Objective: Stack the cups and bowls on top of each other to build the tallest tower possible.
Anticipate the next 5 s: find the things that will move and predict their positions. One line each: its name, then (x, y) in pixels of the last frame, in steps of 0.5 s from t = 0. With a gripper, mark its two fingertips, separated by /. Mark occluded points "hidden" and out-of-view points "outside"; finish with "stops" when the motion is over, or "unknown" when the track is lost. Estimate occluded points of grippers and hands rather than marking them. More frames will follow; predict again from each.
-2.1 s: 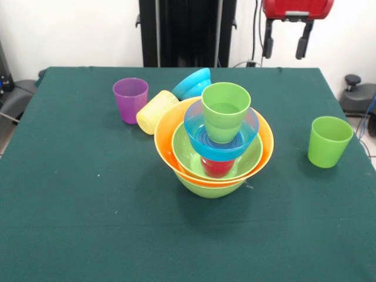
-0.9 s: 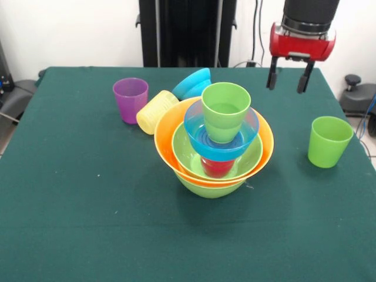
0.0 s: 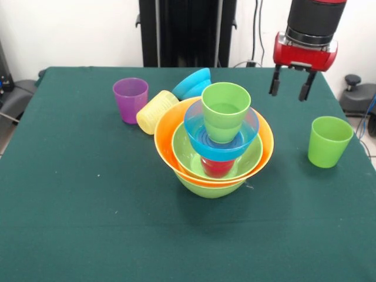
gripper: (299, 101)/(277, 97) (304, 106)/(283, 101) (302, 115)/(281, 110) (303, 117)/(281, 112) (312, 114)/(290, 108) (323, 114)/(300, 108) (322, 123)/(300, 117) (316, 136)/(297, 131) (303, 134)/(303, 134) (303, 134)/(303, 134) (315, 138)/(294, 132)

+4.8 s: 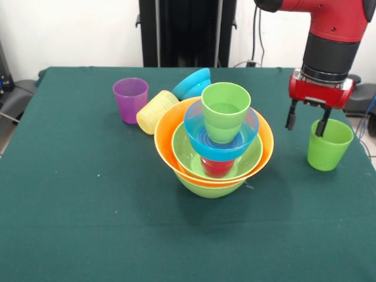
translucent green cup: (330, 145) (330, 145) (330, 145) (330, 145) (330, 145) (332, 141) (346, 104) (348, 67) (330, 38) (314, 24) (319, 17)
gripper: (306, 135)/(301, 134) (315, 138)/(294, 132) (318, 136)/(297, 130) (318, 140)/(304, 136) (311, 138)/(311, 138) (312, 137)/(312, 137) (326, 108)/(326, 108) (331, 63)/(331, 63) (311, 27)/(311, 27) (289, 11)/(289, 11) (293, 5)/(293, 5)

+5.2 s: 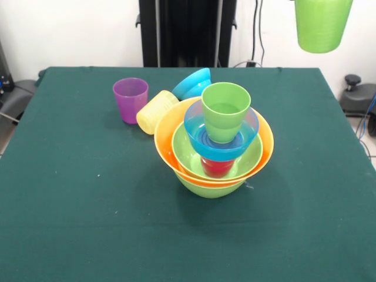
translucent green cup: (323, 15) (309, 14) (288, 13) (274, 18) (268, 31) (261, 44) (254, 48) (254, 42) (256, 35) (254, 28) (248, 31)
gripper: (299, 0)/(299, 0) outside outside outside (241, 16)/(241, 16) (234, 32)/(234, 32) (224, 34)/(224, 34) (226, 29)/(226, 29) (230, 23)/(230, 23) (225, 14)/(225, 14) (222, 19)/(222, 19)

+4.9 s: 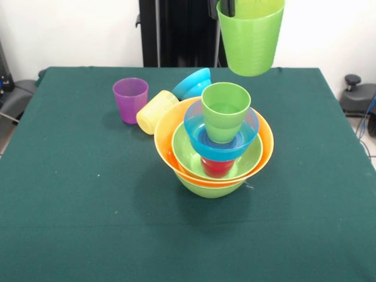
translucent green cup: (250, 32) (237, 30) (224, 32) (231, 44) (231, 56) (236, 57) (239, 57) (233, 60) (231, 64) (227, 65) (226, 65)
gripper: (223, 19)/(223, 19) (212, 18)/(212, 18) (198, 19)/(198, 19) (206, 33)/(206, 33) (207, 46)/(207, 46) (211, 48)/(211, 48) (213, 47)/(213, 47) (208, 51)/(208, 51) (204, 55)/(204, 55) (201, 55)/(201, 55) (200, 55)/(200, 55)

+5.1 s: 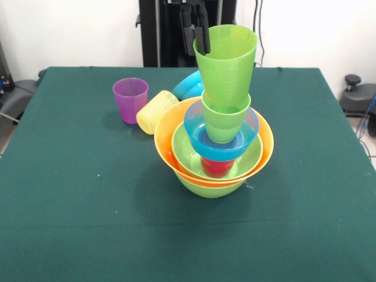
translucent green cup: (226, 65) (226, 66) (224, 68) (221, 70) (221, 70) (221, 69) (221, 63) (221, 57) (223, 56) (227, 58) (234, 60)
gripper: (200, 55)/(200, 55) (200, 56)/(200, 56) (197, 59)/(197, 59) (194, 60)/(194, 60) (195, 61)/(195, 61) (195, 60)/(195, 60) (195, 53)/(195, 53) (195, 46)/(195, 46) (197, 45)/(197, 45) (204, 48)/(204, 48) (210, 50)/(210, 50)

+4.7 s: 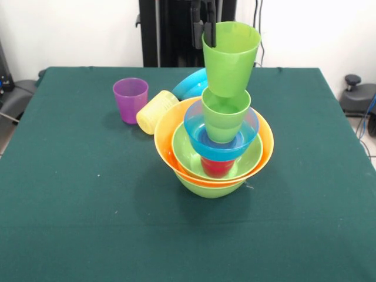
translucent green cup: (230, 59) (236, 61) (237, 63) (238, 66) (235, 67) (228, 67) (223, 67) (222, 68) (222, 68) (223, 82) (217, 142)
light green cup: (225, 112) (225, 112) (225, 112) (225, 112) (225, 112) (225, 112) (225, 112) (225, 112) (225, 112) (223, 116) (215, 143)
translucent blue bowl: (222, 130) (222, 130) (222, 130) (222, 130) (222, 130) (222, 130) (222, 130) (222, 130) (222, 130) (221, 130) (217, 140)
gripper: (206, 49)/(206, 49) (212, 52)/(212, 52) (213, 54)/(213, 54) (214, 58)/(214, 58) (212, 58)/(212, 58) (205, 58)/(205, 58) (199, 59)/(199, 59) (198, 59)/(198, 59) (198, 59)/(198, 59) (201, 60)/(201, 60) (216, 63)/(188, 61)

